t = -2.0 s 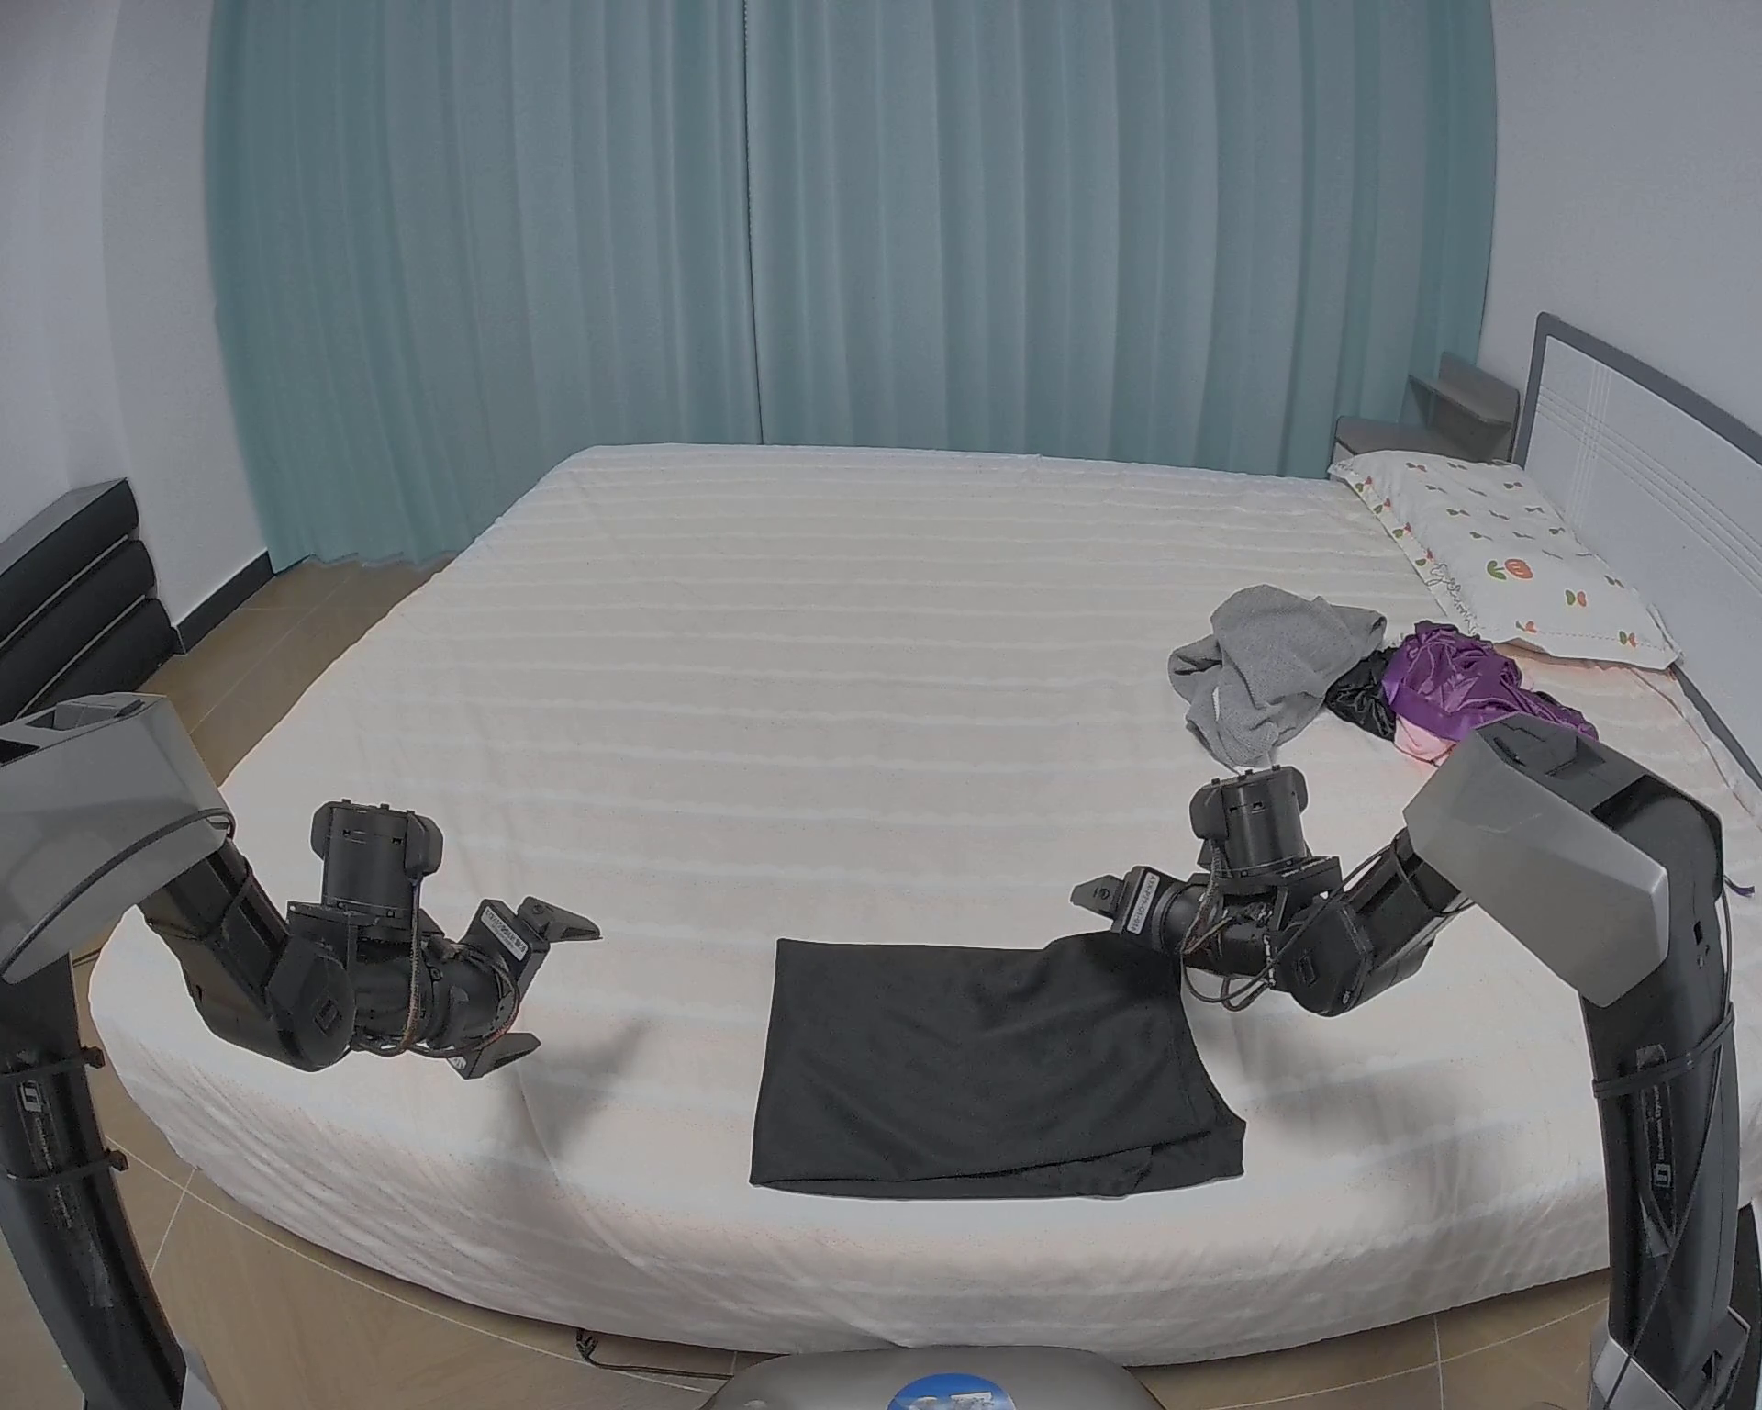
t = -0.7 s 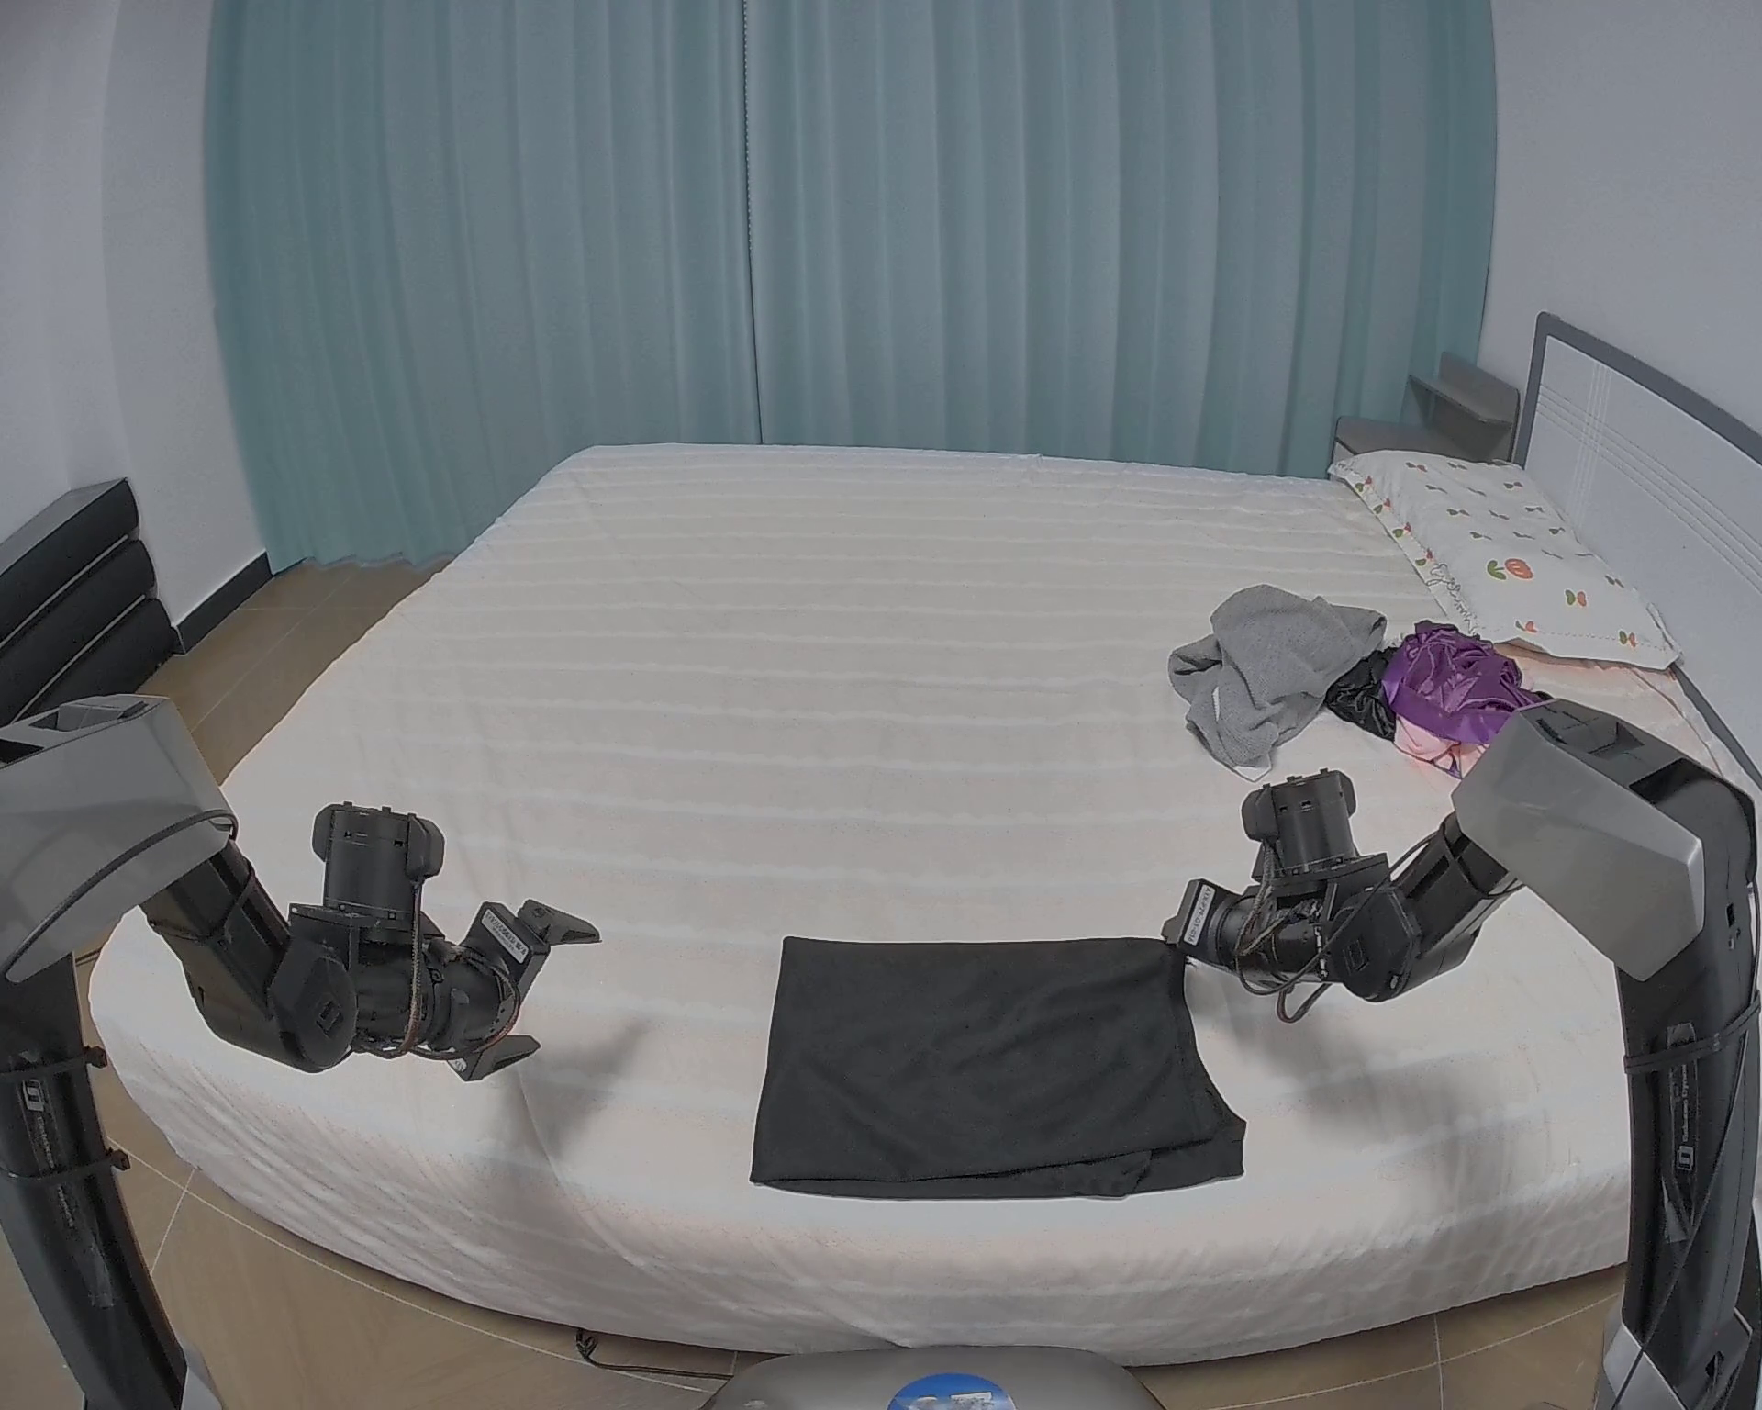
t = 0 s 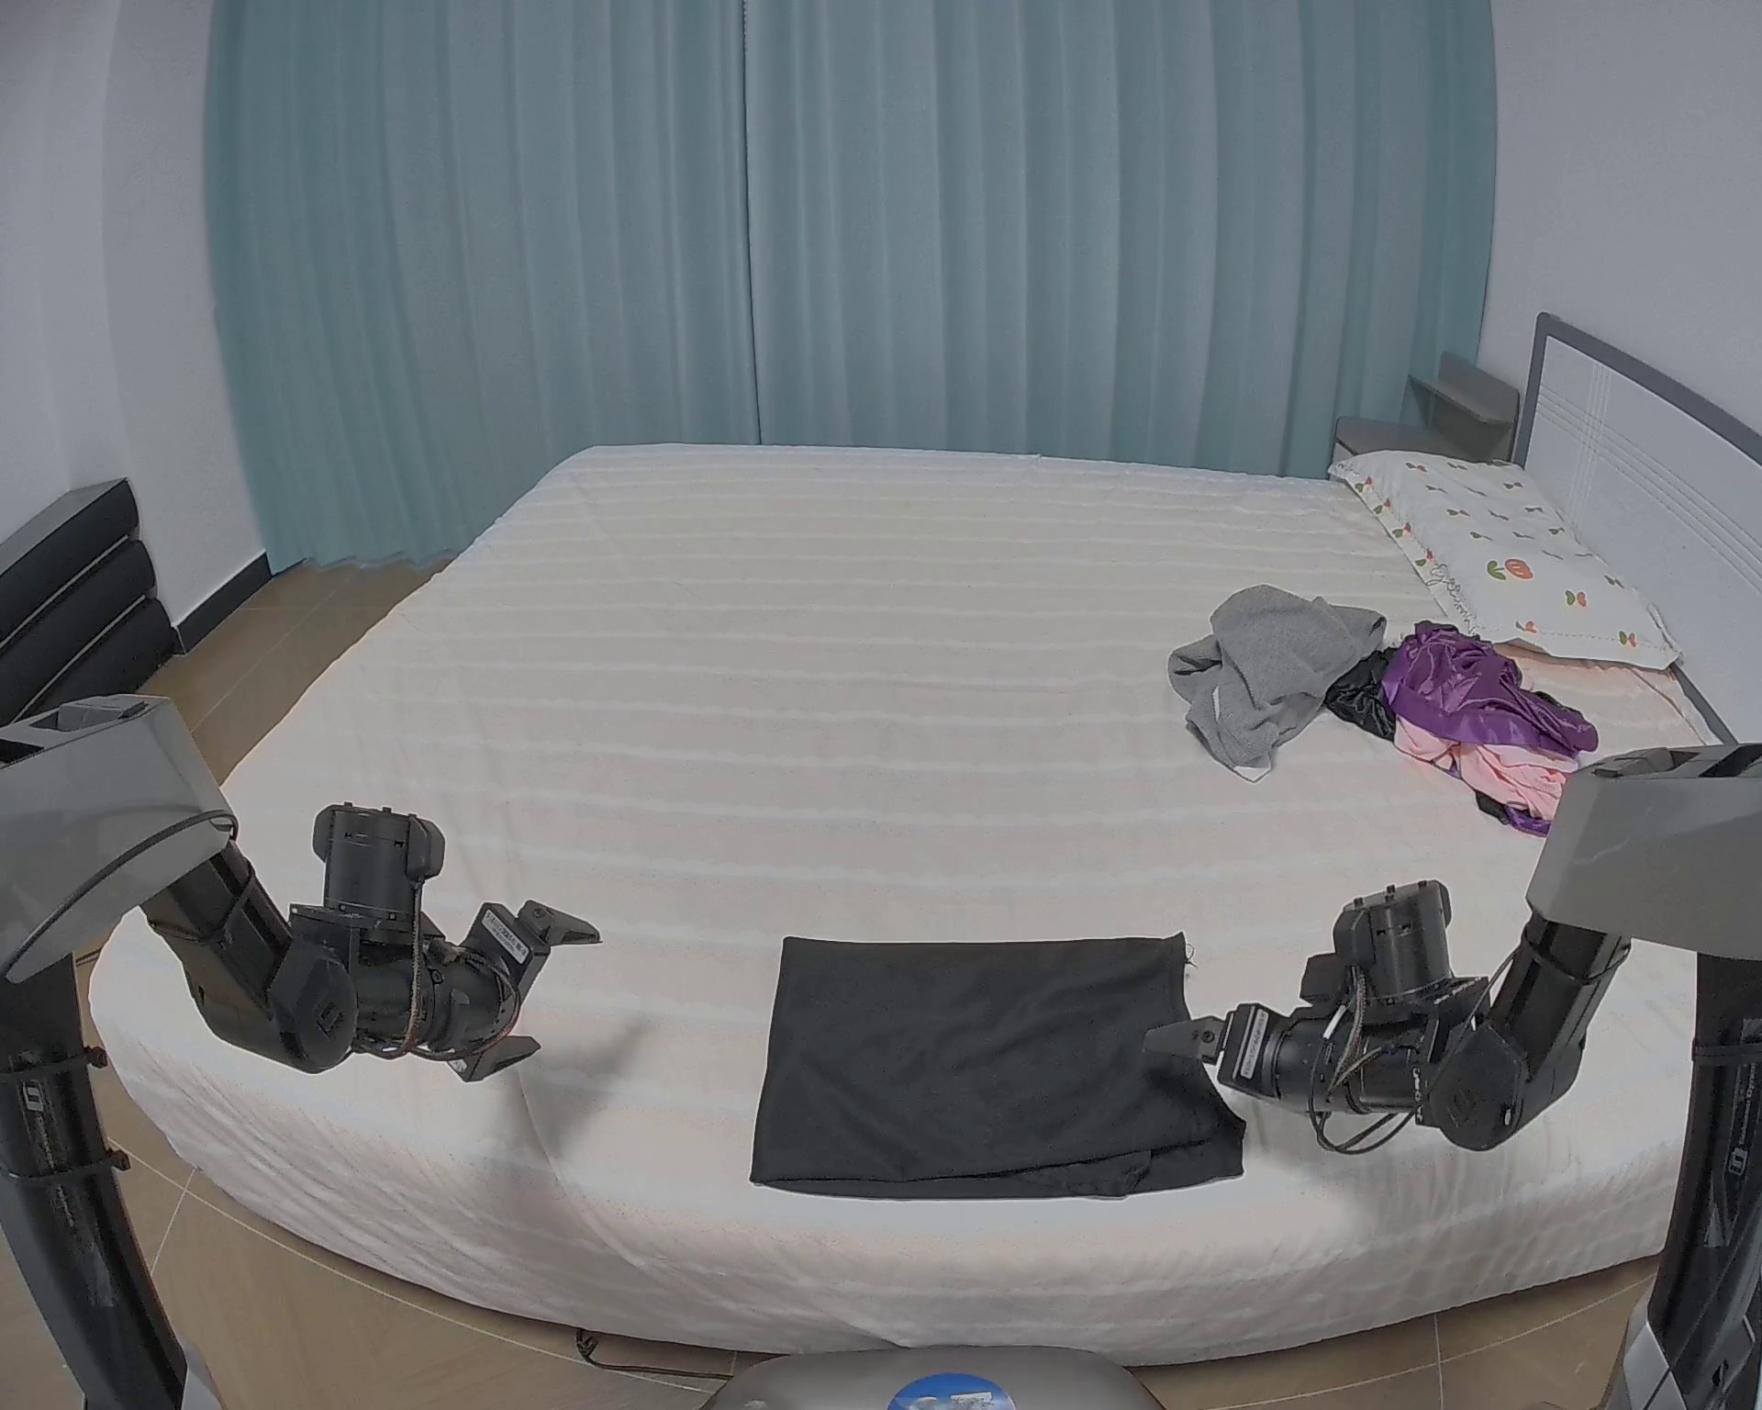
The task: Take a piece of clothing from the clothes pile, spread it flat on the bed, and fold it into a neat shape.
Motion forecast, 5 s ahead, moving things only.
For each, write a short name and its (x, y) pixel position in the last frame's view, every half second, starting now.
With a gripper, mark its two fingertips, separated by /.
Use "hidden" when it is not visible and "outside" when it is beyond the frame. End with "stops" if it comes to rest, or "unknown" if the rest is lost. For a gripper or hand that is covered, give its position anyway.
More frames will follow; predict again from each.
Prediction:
robot's left gripper: (536, 1043)/(594, 939) (536, 1044)/(595, 940) (537, 1043)/(595, 940) (537, 1043)/(595, 940) (537, 1043)/(595, 939) (540, 1046)/(599, 943) (559, 1042)/(622, 941) (611, 1000)/(687, 912) (714, 991)/(802, 912) (772, 981)/(864, 909) (811, 960)/(823, 951)
robot's right gripper: (1151, 1041)/(1239, 1078) (1141, 1077)/(1225, 1105) (1208, 1117)/(1213, 1118) (1235, 1144)/(1240, 1145) (1172, 1068)/(1263, 1089) (1123, 954)/(1210, 995) (1169, 961)/(1176, 964) (1183, 947)/(1189, 950) stops

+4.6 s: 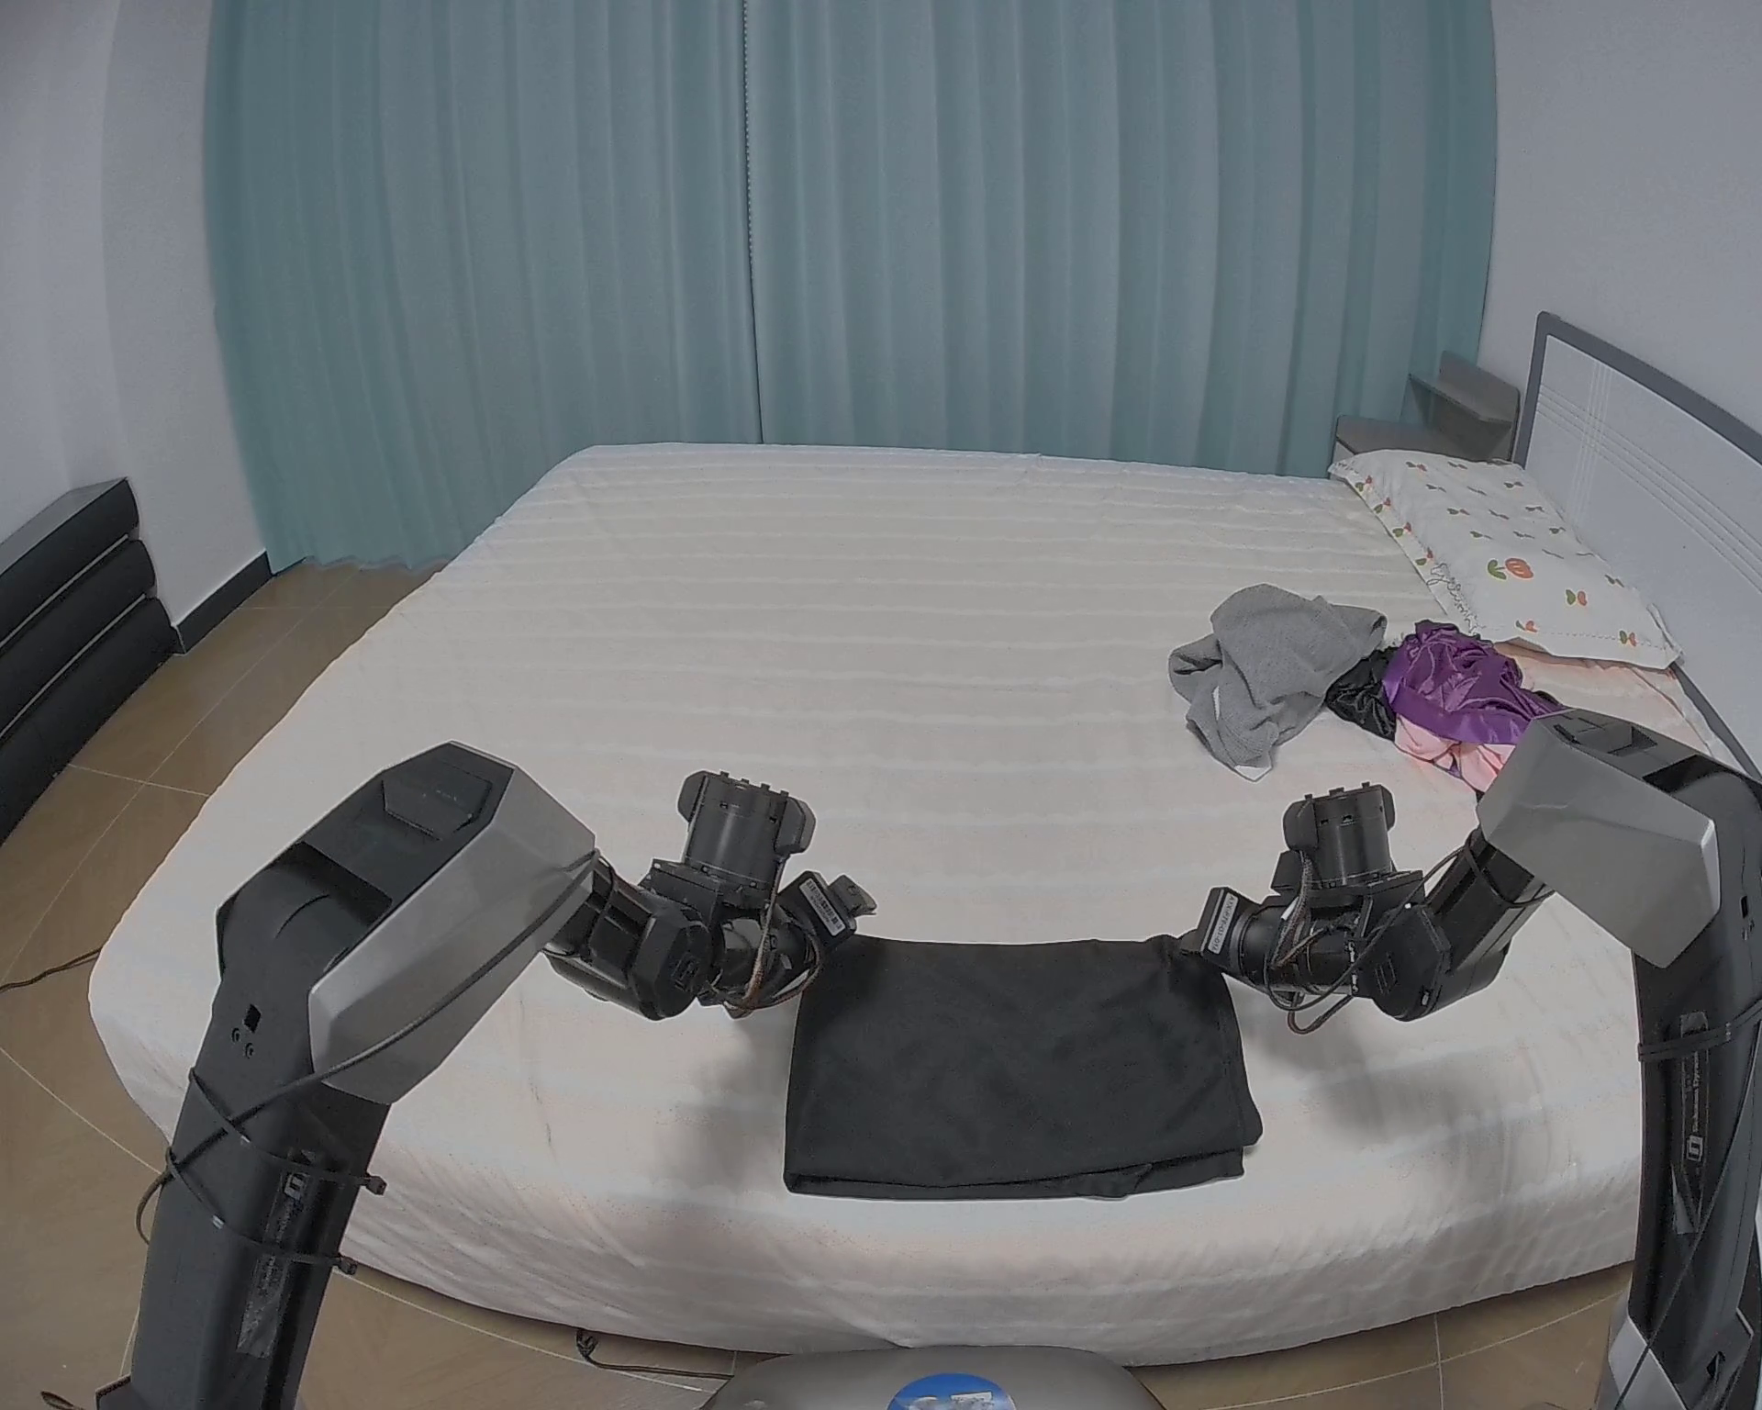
robot's left gripper: (775, 981)/(868, 910) (809, 956)/(814, 952) (802, 953)/(808, 948) (754, 980)/(839, 903) (714, 1015)/(801, 934) (702, 1014)/(788, 927) (704, 1014)/(791, 928) (743, 1025)/(840, 949) (767, 1055)/(877, 1003) (780, 1059)/(892, 1010) (821, 1042)/(831, 1037)
robot's right gripper: (1188, 946)/(1194, 949) (1191, 942)/(1196, 945) (1187, 942)/(1193, 944) (1162, 944)/(1249, 989) (1194, 1043)/(1279, 1084) (1241, 1115)/(1247, 1117) (1253, 1123)/(1258, 1125) (1216, 1084)/(1301, 1120) (1230, 1045)/(1303, 1094) stops

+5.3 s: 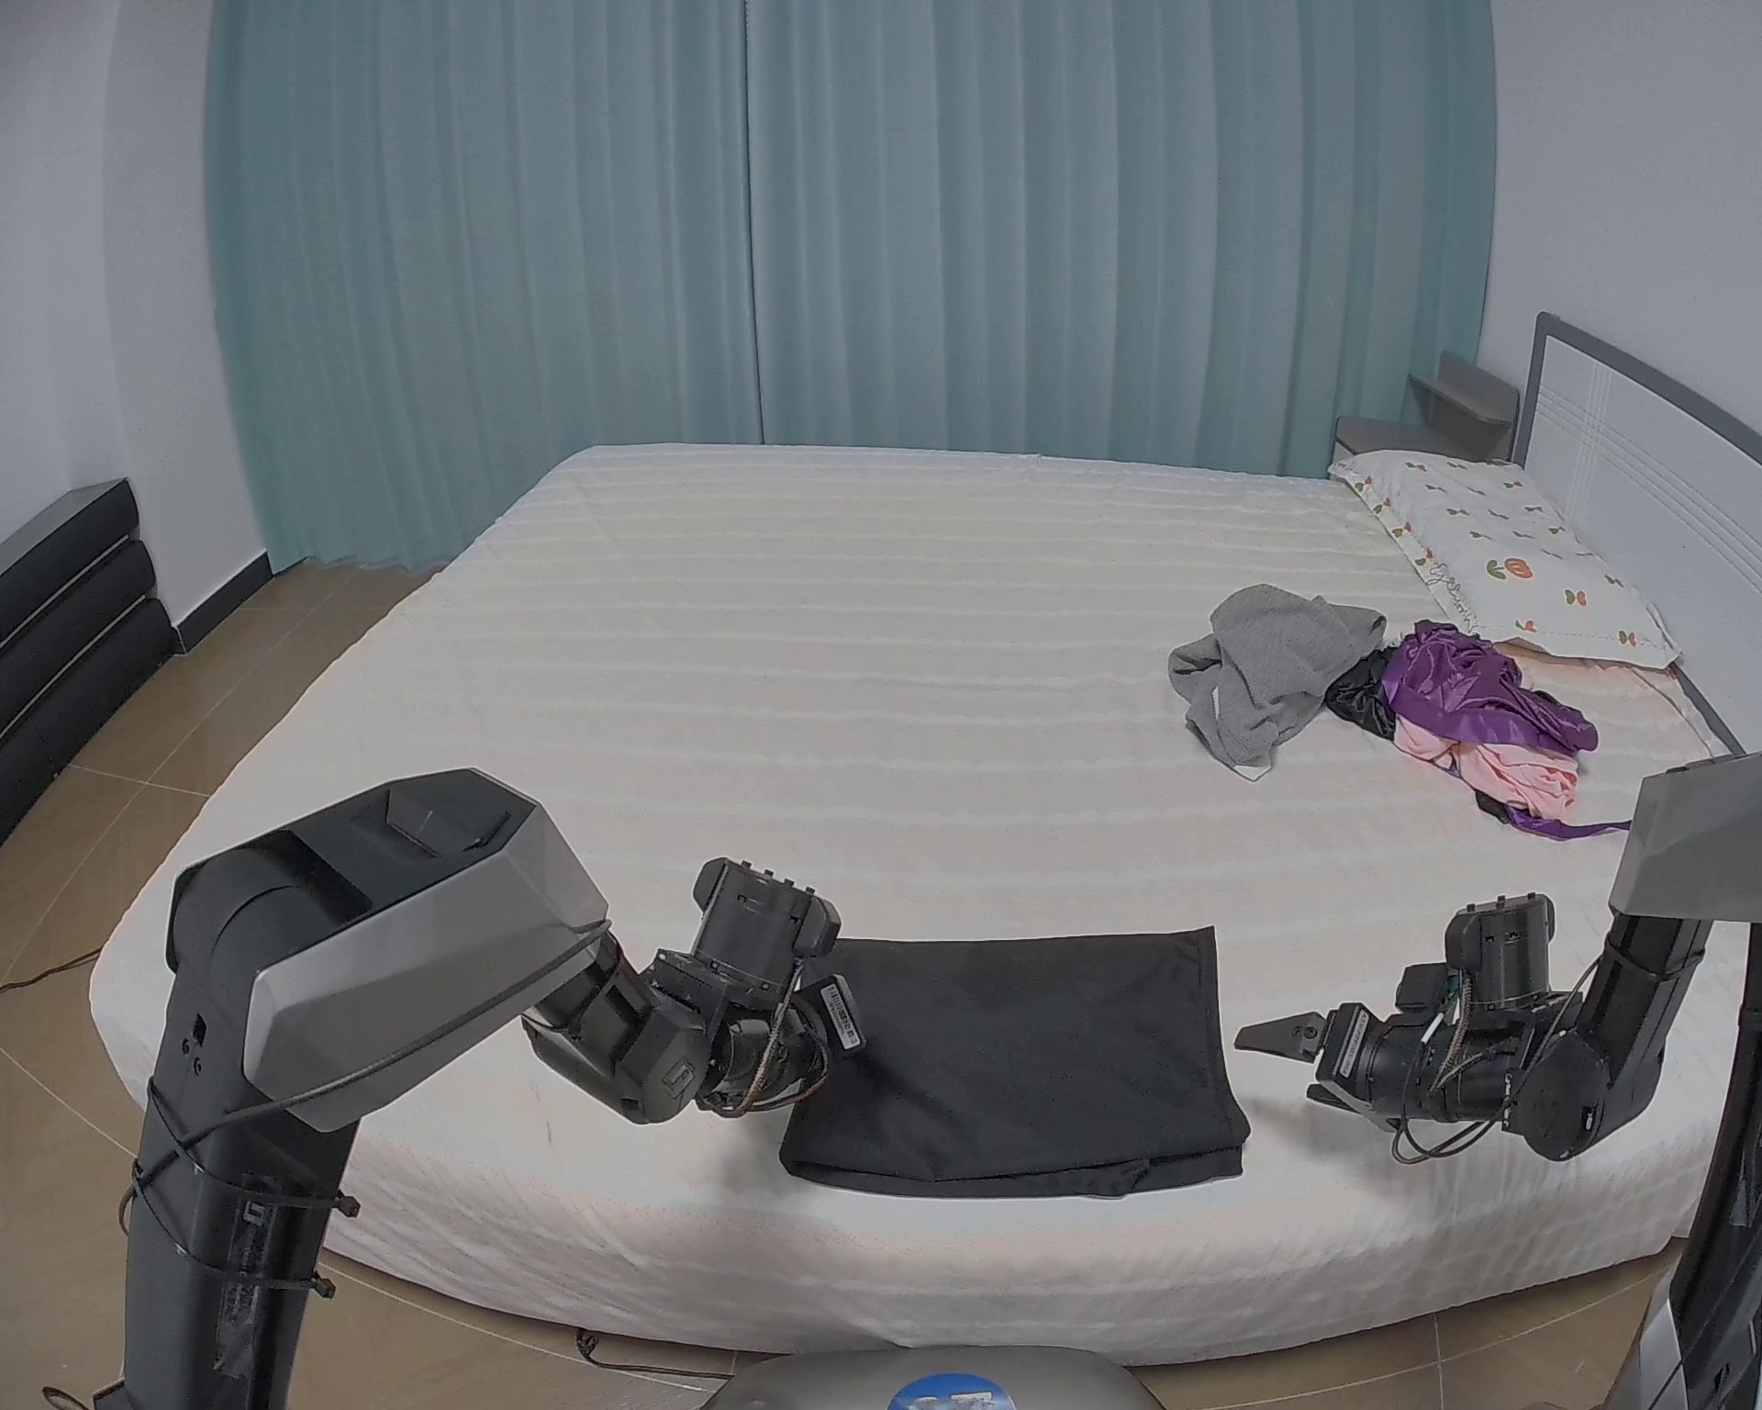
black shorts: (1010, 1063) (1010, 1063) (1019, 1060) (999, 1058) (983, 1057) (976, 1059) (971, 1069) stops
robot's left gripper: (819, 1042)/(829, 1037) (821, 1039)/(830, 1034) (816, 1030)/(826, 1025) (792, 1029)/(801, 1024) (767, 1032)/(776, 1027) (761, 1032)/(770, 1026) (760, 1035)/(773, 1027) (715, 1060)/(815, 987) (670, 1039)/(763, 956) (597, 979)/(688, 881) (408, 857)/(493, 730)
robot's right gripper: (1241, 1040)/(1311, 1091) (1244, 1040)/(1312, 1096) (1244, 1043)/(1312, 1098) (1242, 1045)/(1310, 1100) (1241, 1045)/(1310, 1100) (1237, 1036)/(1306, 1093) (1234, 1036)/(1303, 1093) (1234, 1041)/(1303, 1098) (1236, 1043)/(1305, 1099) (1288, 988)/(1354, 1048) (1445, 914)/(1506, 960)

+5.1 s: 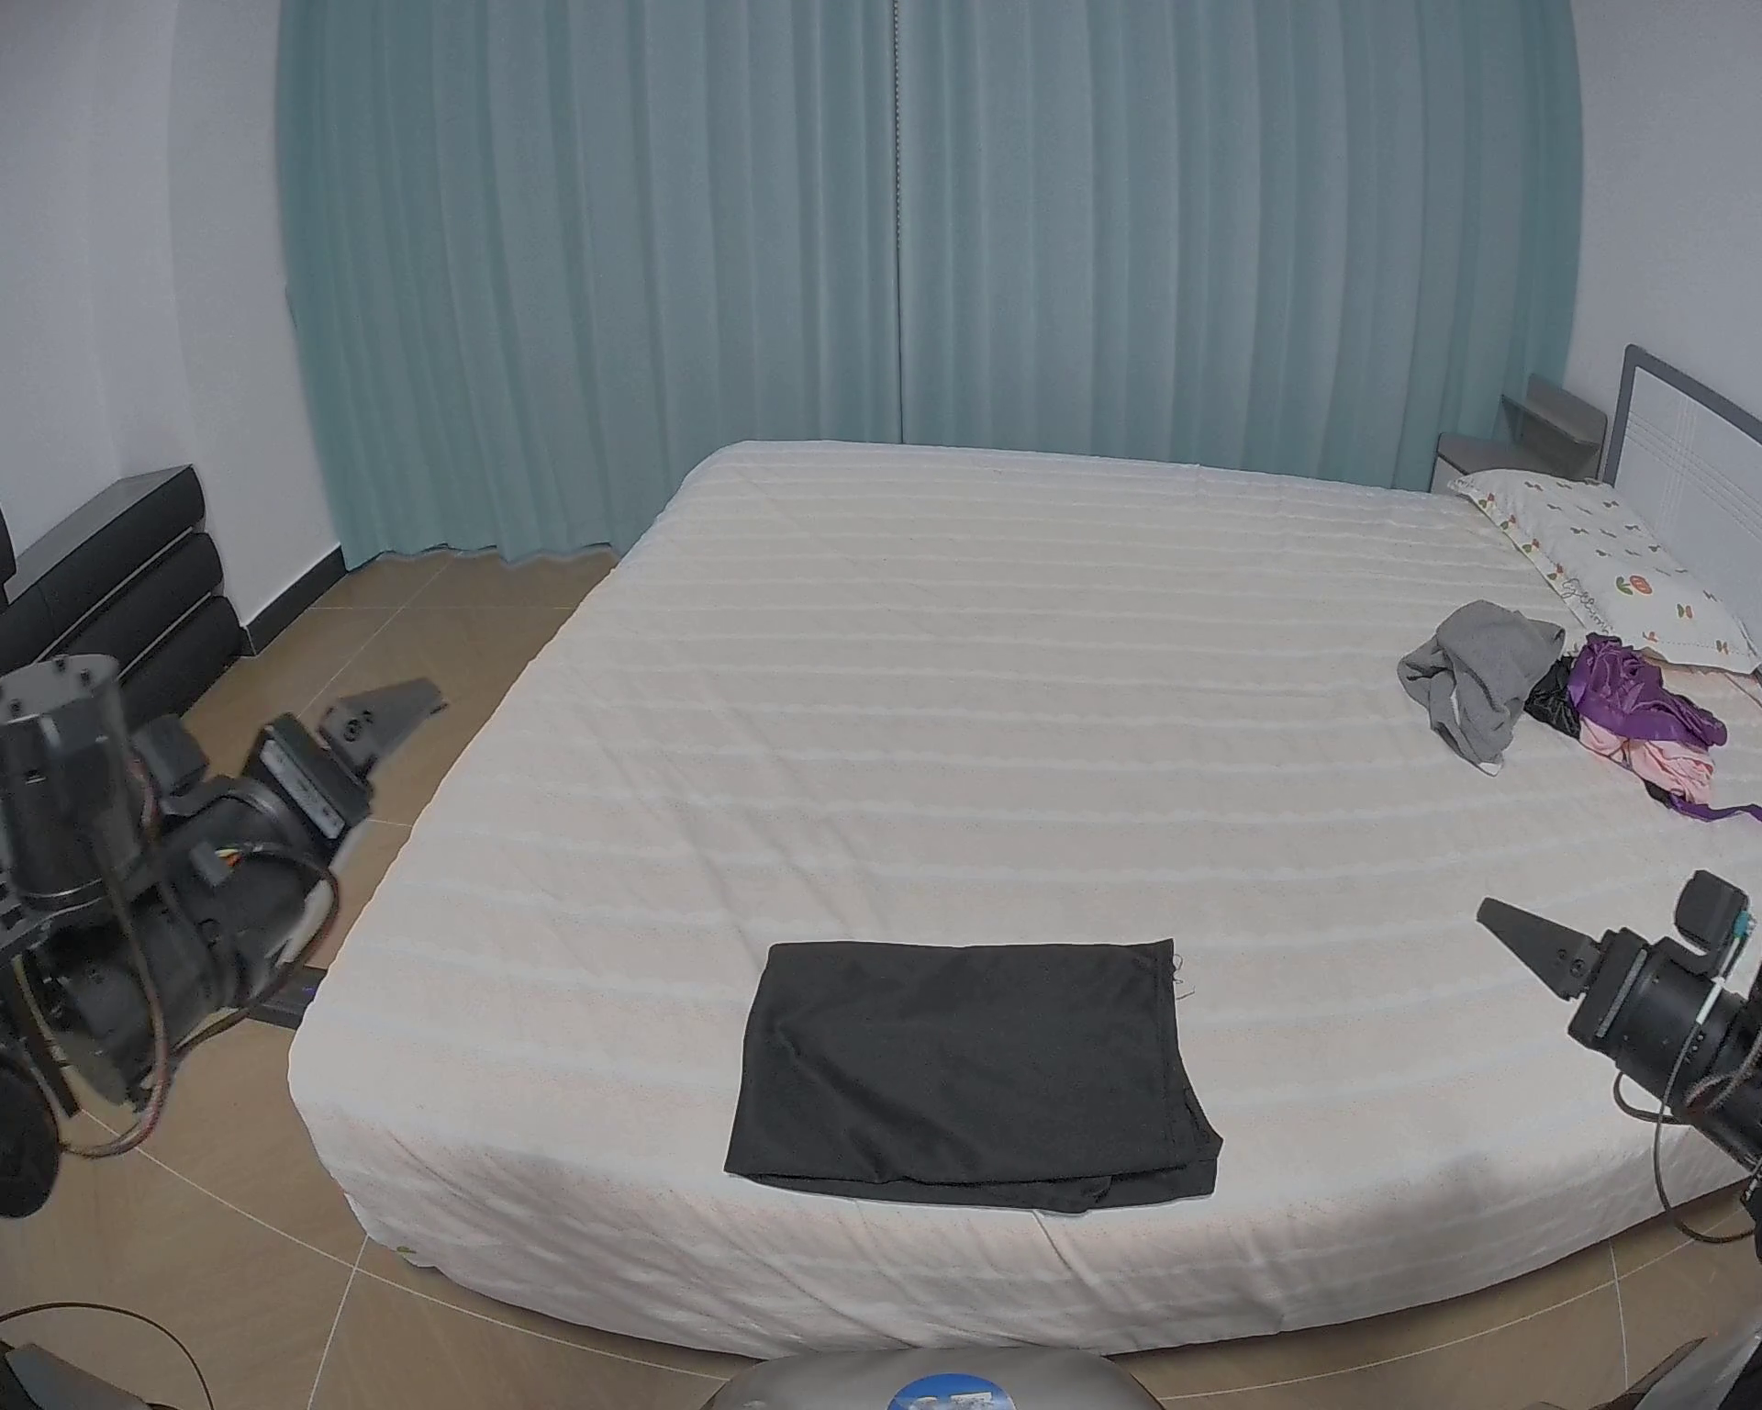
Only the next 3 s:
robot's left gripper: (345, 830)/(428, 701) (90, 805)/(161, 704) outside outside outside/(2, 1077) (42, 1147)/(160, 1200) (82, 1171)/(200, 1234)
robot's right gripper: (1485, 911)/(1545, 948) (1596, 1032)/(1654, 1022) (1687, 1223)/(1750, 1125) (1750, 1206)/outside (1716, 1134)/outside (1660, 1179)/(1751, 1121) (1656, 1183)/(1750, 1121)

